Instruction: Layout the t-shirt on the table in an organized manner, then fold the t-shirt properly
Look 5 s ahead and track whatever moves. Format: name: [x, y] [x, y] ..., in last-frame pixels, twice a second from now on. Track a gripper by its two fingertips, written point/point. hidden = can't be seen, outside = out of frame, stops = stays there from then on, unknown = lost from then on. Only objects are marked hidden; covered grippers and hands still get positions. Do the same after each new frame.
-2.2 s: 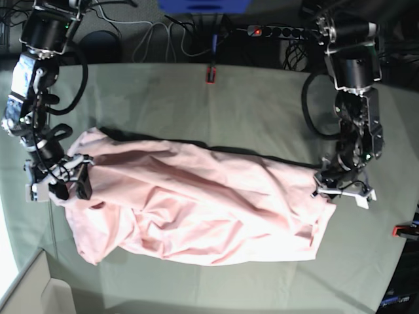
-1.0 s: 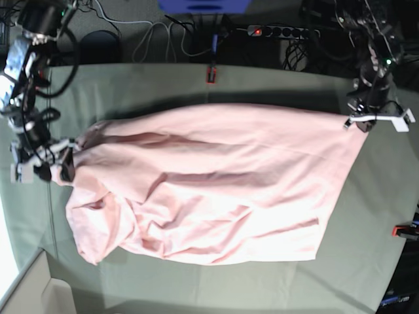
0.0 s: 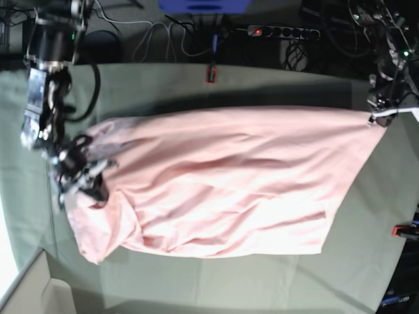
pink t-shirt: [216, 179] [215, 187] [215, 187] [215, 187] [215, 187] [200, 213] [193, 258] [174, 289] [144, 304] [162, 260] [187, 210]
robot's left gripper: [383, 123]/[383, 123] [384, 126]/[384, 127] [385, 130]/[384, 131] [384, 131]/[383, 131] [384, 132]/[384, 133] [391, 194]/[390, 194] [373, 309]/[372, 310] outside outside [366, 259]/[366, 260] [363, 147]/[363, 147]
robot's right gripper: [104, 201]/[104, 201] [116, 246]/[103, 245] [89, 186]/[70, 186] [90, 158]/[74, 155] [96, 150]/[95, 150] [35, 212]/[33, 212] [11, 308]/[9, 308] outside outside [31, 243]/[30, 243] [61, 131]/[60, 131]

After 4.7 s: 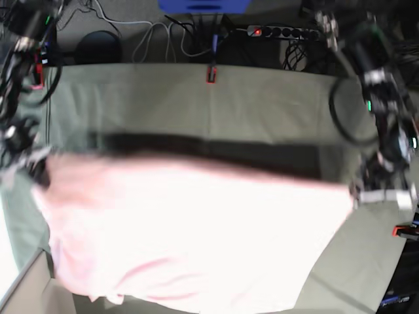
pink t-shirt: [183, 232] [190, 195] [191, 193] [191, 187] [191, 185] [191, 184] [190, 183] [190, 182] [189, 178] [188, 174] [188, 173]
robot's left gripper: [356, 196]/[356, 196] [363, 129]/[363, 129] [381, 129]/[381, 129] [373, 116]/[373, 116] [370, 120]/[369, 121] [370, 121]/[370, 121] [369, 120]/[369, 121] [370, 120]/[369, 121] [369, 111]/[369, 112] [372, 115]/[372, 116] [370, 115]/[369, 115]
robot's right gripper: [47, 184]/[46, 184] [51, 124]/[50, 124] [43, 131]/[42, 131] [60, 132]/[59, 132] [57, 146]/[36, 147] [48, 114]/[29, 111] [68, 125]/[49, 122] [58, 116]/[57, 115] [34, 88]/[33, 88] [42, 75]/[31, 73] [40, 91]/[23, 88]

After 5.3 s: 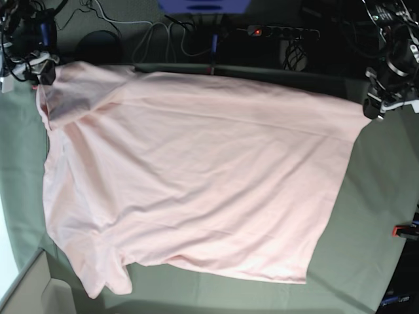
robot's left gripper: [370, 115]/[369, 115] [370, 115]/[369, 115] [370, 114]/[370, 115] [370, 115]/[370, 115] [370, 115]/[370, 116] [370, 115]/[370, 116] [370, 115]/[370, 116] [370, 115]/[370, 116] [370, 115]/[370, 115] [371, 115]/[370, 115] [387, 119]/[387, 120]
robot's right gripper: [51, 80]/[36, 75] [63, 71]/[63, 70] [36, 74]/[36, 73] [58, 71]/[43, 66] [58, 71]/[58, 71] [32, 79]/[31, 78] [60, 75]/[46, 72] [66, 81]/[57, 79] [39, 76]/[38, 76] [32, 64]/[30, 64] [71, 57]/[69, 57]

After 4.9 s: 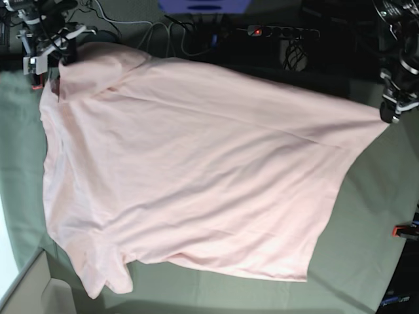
pink t-shirt: [189, 166] [188, 175] [187, 183] [183, 189] [182, 193] stops
robot's left gripper: [387, 119]/[387, 120] [387, 125]/[386, 126] [378, 139]/[378, 140] [365, 179]/[365, 179] [349, 196]/[349, 197] [350, 202]/[346, 211] [355, 163]/[344, 183] [362, 151]/[347, 168] [352, 155]/[345, 163] [344, 161]/[343, 162] [358, 163]/[357, 164]
robot's right gripper: [71, 58]/[69, 58] [70, 76]/[68, 76] [66, 132]/[64, 132] [67, 147]/[65, 147] [60, 164]/[58, 164] [69, 171]/[55, 167] [60, 138]/[44, 135] [61, 122]/[44, 119] [57, 115]/[41, 112] [60, 108]/[49, 105] [29, 112]/[28, 111]

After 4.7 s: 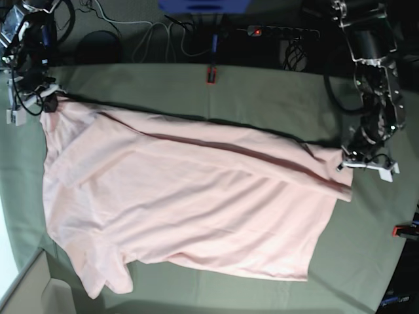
pink t-shirt: [181, 195] [181, 196] [183, 198] [188, 171] [187, 157] [186, 156] stops
robot's left gripper: [349, 163]/[348, 164] [364, 172]/[363, 172] [370, 176]/[369, 176] [367, 143]/[367, 143] [364, 106]/[363, 107] [365, 106]/[364, 107] [384, 112]/[370, 128] [394, 181]/[379, 201] [377, 196]/[363, 216] [355, 215]/[337, 231] [338, 207]/[316, 215]
robot's right gripper: [53, 108]/[52, 107] [19, 122]/[17, 122] [13, 137]/[12, 137] [23, 94]/[22, 94] [32, 79]/[31, 78] [33, 78]/[29, 78] [25, 76]/[13, 73] [18, 105]/[6, 102] [24, 81]/[7, 77] [14, 109]/outside [25, 151]/[5, 145]

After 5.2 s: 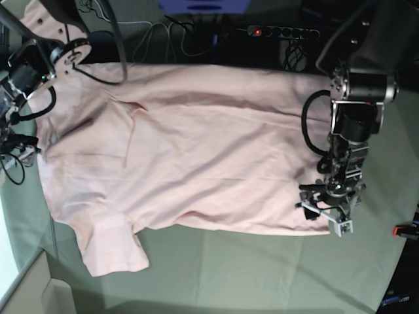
pink t-shirt: [184, 154] [184, 154] [184, 154] [184, 154] [184, 152] [183, 149] [183, 140] [182, 127] [180, 123] stops
robot's left gripper: [336, 208]/[313, 215] [336, 204]/[313, 210] [322, 207]/[321, 207] [322, 207]/[321, 208] [323, 207]/[322, 207] [324, 207]/[322, 207] [342, 210]/[340, 210] [348, 176]/[347, 176] [343, 152]/[337, 154] [354, 146]/[337, 155] [372, 163]/[355, 172]
robot's right gripper: [32, 159]/[11, 153] [54, 174]/[36, 167] [60, 182]/[41, 175] [55, 182]/[45, 178] [47, 180]/[46, 179] [33, 173]/[32, 173] [34, 162]/[33, 161] [24, 133]/[23, 133] [40, 118]/[38, 117] [36, 128]/[19, 125] [42, 137]/[25, 134]

